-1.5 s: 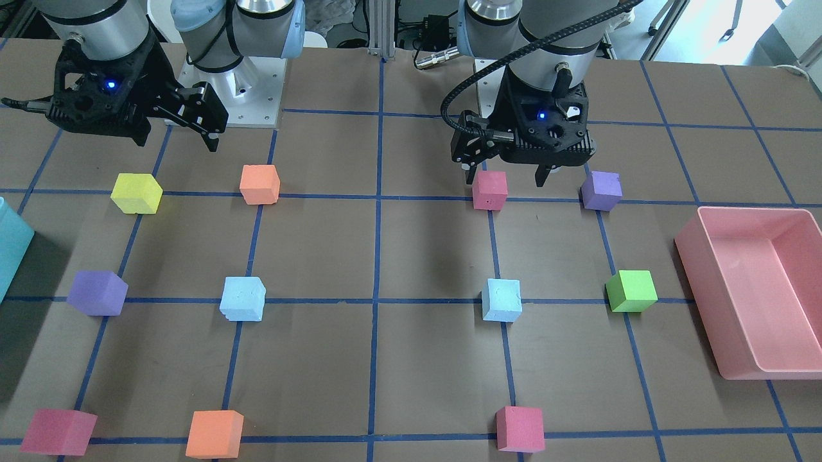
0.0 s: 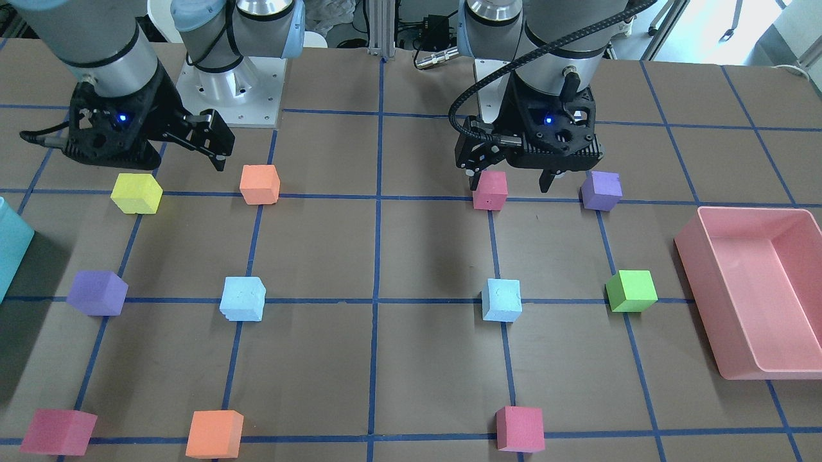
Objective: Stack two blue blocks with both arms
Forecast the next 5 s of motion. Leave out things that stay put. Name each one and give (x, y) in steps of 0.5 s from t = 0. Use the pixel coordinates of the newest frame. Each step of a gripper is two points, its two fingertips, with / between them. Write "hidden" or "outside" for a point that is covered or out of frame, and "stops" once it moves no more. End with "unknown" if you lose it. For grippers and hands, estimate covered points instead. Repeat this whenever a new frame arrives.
light blue block: (243, 299) (243, 299) (243, 299) (243, 299) (243, 299) (243, 299) hidden hidden hidden hidden (375, 232)
robot's right gripper: (221, 169)/(157, 164) (232, 250)/(173, 246) (247, 296)/(194, 293) (263, 303)/(214, 300) (267, 305)/(219, 303) (261, 308)/(230, 306) (269, 301)/(242, 298) (354, 260)/(329, 258) (379, 238)/(356, 235) (383, 233)/(360, 232) (387, 236)/(364, 235)

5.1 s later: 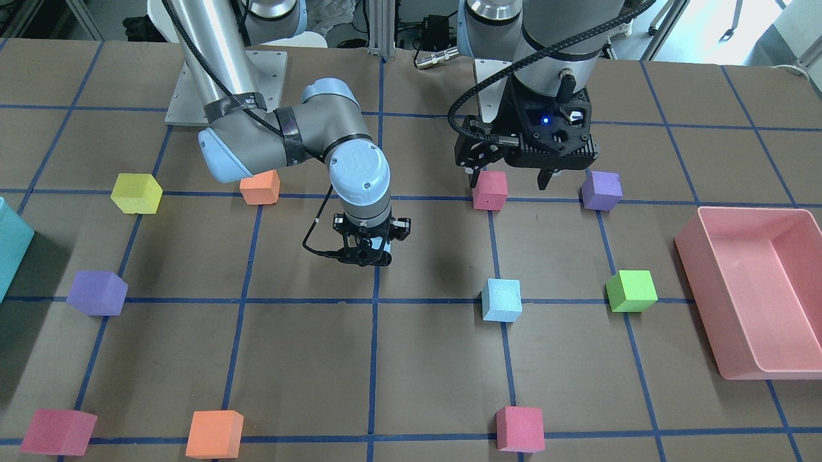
light blue block: (502, 300) (502, 300) (502, 300) (502, 300) (501, 301) (500, 302) (498, 303) (445, 275) (414, 251) (391, 228) (375, 212)
robot's left gripper: (537, 185)/(475, 183) (537, 184)/(475, 183) (534, 211)/(474, 210) (525, 274)/(472, 272) (530, 298)/(482, 298) (525, 301)/(481, 302) (513, 303)/(487, 303) (464, 280)/(438, 280) (399, 241)/(373, 241) (390, 228)/(365, 228) (392, 225)/(368, 225)
robot's right gripper: (388, 239)/(365, 237) (395, 241)/(358, 237) (395, 242)/(352, 237) (347, 239)/(300, 233) (299, 223)/(245, 220) (261, 175)/(201, 174) (242, 147)/(178, 144) (216, 150)/(151, 147) (211, 145)/(145, 142) (215, 136)/(149, 133) (215, 136)/(149, 133)

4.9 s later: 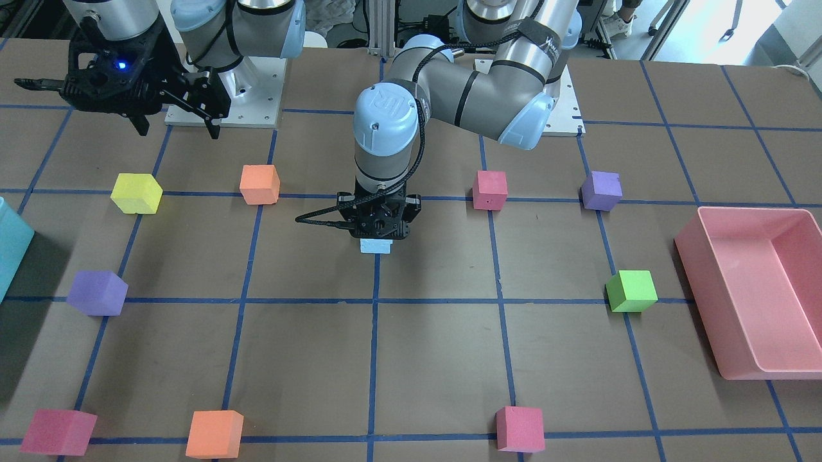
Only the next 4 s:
robot's left gripper: (392, 227)/(367, 226) (392, 224)/(368, 224) (391, 223)/(367, 224) (391, 223)/(366, 223) (400, 222)/(356, 222) (407, 213)/(357, 212) (497, 159)/(435, 156) (550, 170)/(486, 166) (567, 168)/(503, 167)

